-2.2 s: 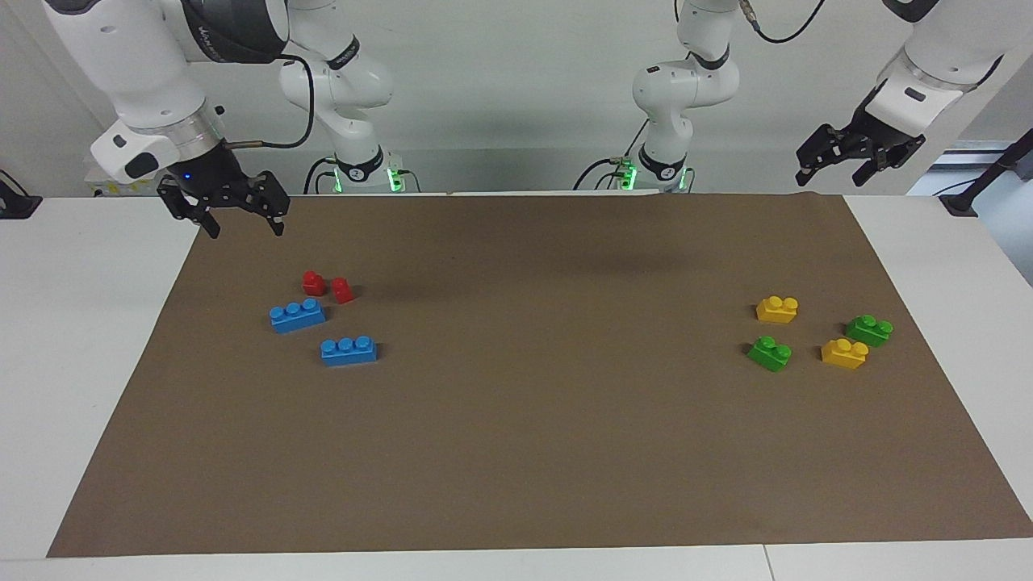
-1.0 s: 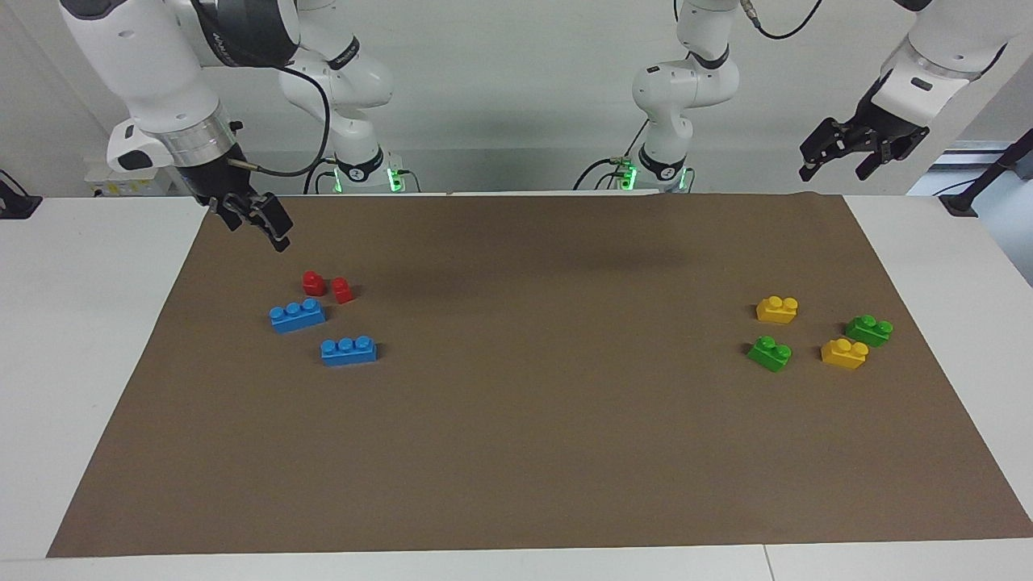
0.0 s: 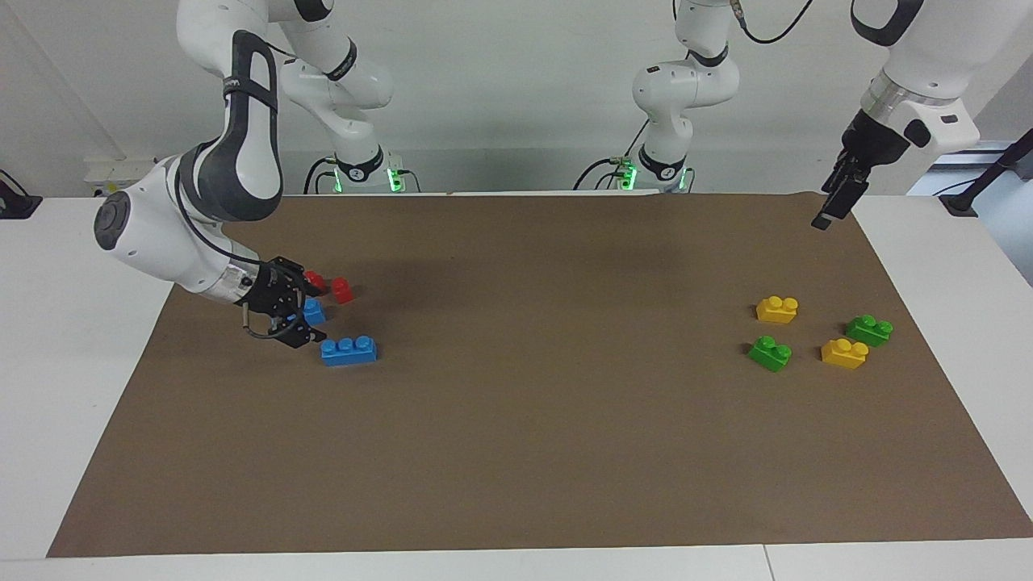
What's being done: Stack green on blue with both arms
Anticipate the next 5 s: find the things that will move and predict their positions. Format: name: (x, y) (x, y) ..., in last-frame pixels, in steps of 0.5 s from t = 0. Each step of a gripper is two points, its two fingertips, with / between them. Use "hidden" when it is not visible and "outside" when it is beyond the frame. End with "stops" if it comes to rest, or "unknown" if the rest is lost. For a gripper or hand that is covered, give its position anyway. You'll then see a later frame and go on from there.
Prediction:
long blue brick: (349, 350) (349, 350) (349, 350) (349, 350) (349, 350) (349, 350) (349, 350) (366, 345) (439, 311) (535, 283) (553, 279)
green brick: (770, 352) (770, 352) (770, 352) (770, 352) (770, 352) (770, 352) (770, 352) (768, 352) (768, 351) (775, 342) (752, 301)
robot's left gripper: (822, 224)/(830, 191) (818, 253)/(819, 218) (804, 306)/(805, 268) (794, 337)/(797, 299) (791, 363)/(798, 326) (786, 372)/(797, 338) (779, 376)/(791, 343) (777, 374)/(787, 346) (777, 367)/(781, 355) (787, 359)/(790, 346) (785, 311)/(785, 298)
robot's right gripper: (318, 296)/(322, 338) (313, 314)/(313, 354) (315, 324)/(312, 364) (321, 329)/(317, 368) (332, 335)/(328, 373) (338, 339)/(335, 375) (339, 350)/(336, 372) (343, 354)/(341, 367) (431, 301)/(430, 317) (525, 280)/(524, 295) (536, 277)/(537, 290)

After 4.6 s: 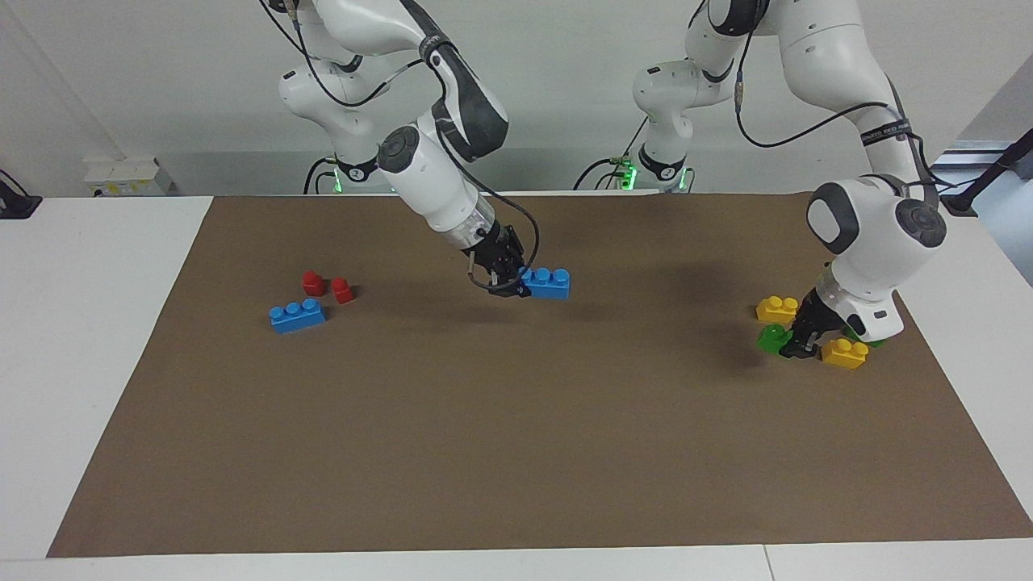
green brick: (776, 339) (748, 295) (694, 267) (619, 261) (577, 267) (566, 274) (561, 277) (557, 278) stops
robot's left gripper: (788, 354)/(791, 341) (779, 306)/(778, 293) (717, 280)/(715, 265) (613, 275)/(612, 262) (592, 282)/(591, 270) (579, 288)/(578, 276) (572, 289)/(571, 277) (570, 290)/(570, 278) (566, 291)/(566, 280) (582, 302)/(582, 275) (659, 292)/(654, 258)
robot's right gripper: (528, 280)/(527, 295) (539, 276)/(540, 288) (544, 283)/(546, 295) (548, 284)/(549, 296) (543, 287)/(544, 299) (539, 290)/(539, 302) (537, 291)/(537, 303) (537, 291)/(537, 303) (537, 290)/(537, 302) (528, 295)/(527, 311) (491, 294)/(486, 331)

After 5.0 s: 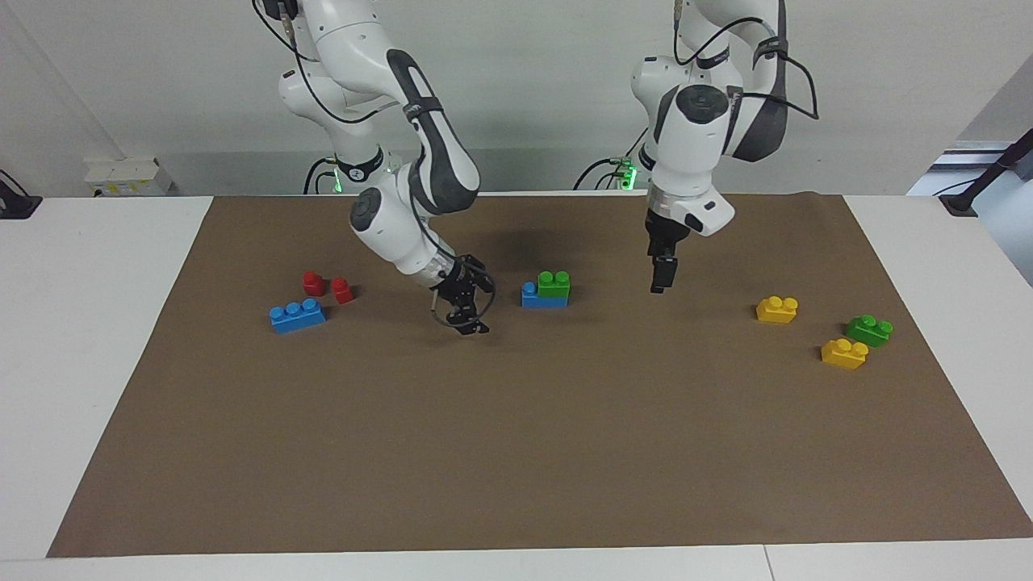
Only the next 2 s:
robot's left gripper: (659, 292)/(654, 258) (743, 288)/(747, 254) (777, 270)/(809, 247) (780, 239)/(829, 230) (791, 216)/(840, 210)
robot's right gripper: (491, 294)/(486, 331) (404, 277)/(408, 316) (325, 246)/(347, 279) (268, 221)/(315, 232) (245, 220)/(301, 221)

